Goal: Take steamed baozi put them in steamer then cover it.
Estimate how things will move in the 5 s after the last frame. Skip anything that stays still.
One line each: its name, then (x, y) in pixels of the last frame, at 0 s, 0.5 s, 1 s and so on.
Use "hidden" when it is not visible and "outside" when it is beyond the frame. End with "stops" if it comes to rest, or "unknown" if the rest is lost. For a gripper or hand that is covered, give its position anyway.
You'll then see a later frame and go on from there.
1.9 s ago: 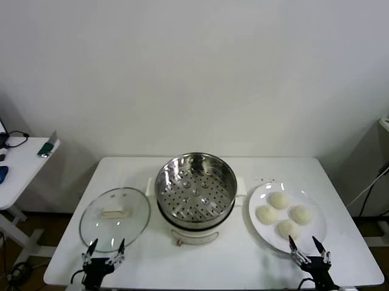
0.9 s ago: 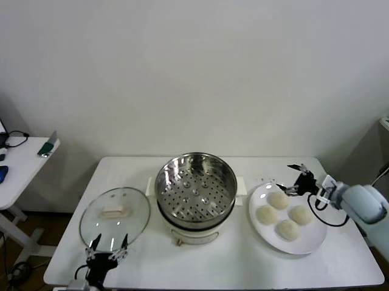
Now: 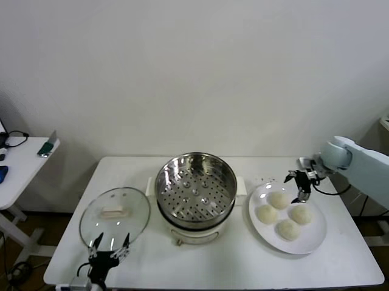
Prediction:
white baozi: (279, 200) (278, 200) (277, 199) (273, 184) (247, 166) (218, 159) (204, 168) (196, 174) stops
robot's right gripper: (290, 192) (285, 195) (281, 197) (277, 184) (242, 148) (210, 164) (200, 172) (200, 169) (240, 157) (275, 188) (277, 209)

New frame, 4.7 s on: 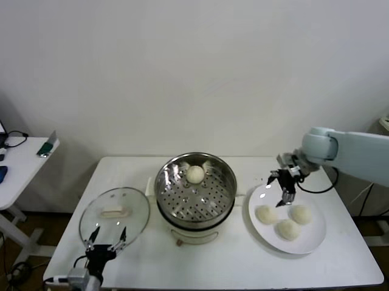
white baozi: (267, 215) (266, 214) (265, 214) (264, 205) (257, 174) (209, 165) (185, 180) (176, 189) (174, 190) stops
robot's right gripper: (277, 200) (276, 211) (270, 212) (270, 205) (258, 157) (207, 162) (187, 181) (179, 186) (191, 180) (262, 182) (296, 215)

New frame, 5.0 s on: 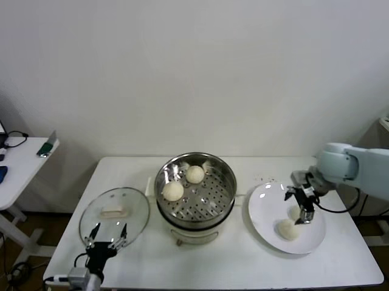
white baozi: (289, 229) (289, 226) (288, 222) (287, 219) (253, 200) (218, 181) (204, 192) (194, 209) stops
robot's right gripper: (296, 215) (299, 226) (294, 230) (292, 216) (264, 156) (219, 171) (200, 197) (198, 205) (217, 176) (288, 166) (311, 197)

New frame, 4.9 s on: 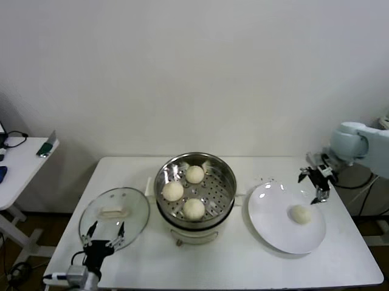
white baozi: (301, 214) (300, 214) (300, 214) (299, 213) (287, 192) (250, 160) (217, 171) (215, 185) (214, 188) stops
robot's left gripper: (108, 225) (108, 227) (106, 228) (106, 228) (108, 226) (110, 224) (107, 224) (106, 224) (106, 224) (107, 219) (103, 208)
robot's right gripper: (310, 193) (312, 207) (306, 211) (303, 211) (294, 190) (250, 154) (221, 171) (220, 184) (219, 183) (212, 152) (242, 121)

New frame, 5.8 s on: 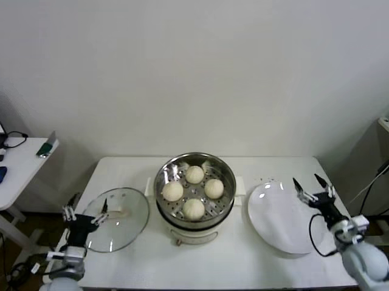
glass lid with white handle: (115, 219) (115, 219) (115, 219) (115, 219) (115, 219) (111, 218) (107, 208) (99, 186) (132, 176) (162, 181) (192, 185)
robot's left gripper: (91, 199) (83, 206) (98, 215) (105, 215) (107, 209) (106, 208) (101, 202) (87, 177) (116, 162) (164, 164) (190, 168)
robot's right gripper: (308, 179) (311, 209) (312, 220) (313, 223) (312, 225) (311, 225) (312, 224) (313, 222) (307, 222) stops

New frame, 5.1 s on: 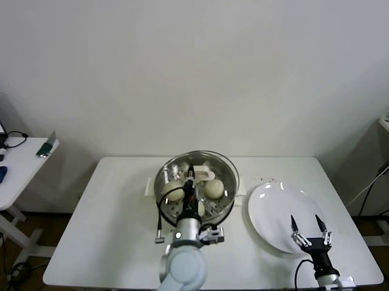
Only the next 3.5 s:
robot's left gripper: (191, 170) (191, 171) (191, 172) (189, 173) (186, 172) (177, 175) (128, 187) (108, 206)
robot's right gripper: (306, 220) (306, 221) (306, 220) (305, 220) (305, 219) (303, 219) (301, 218) (298, 222)

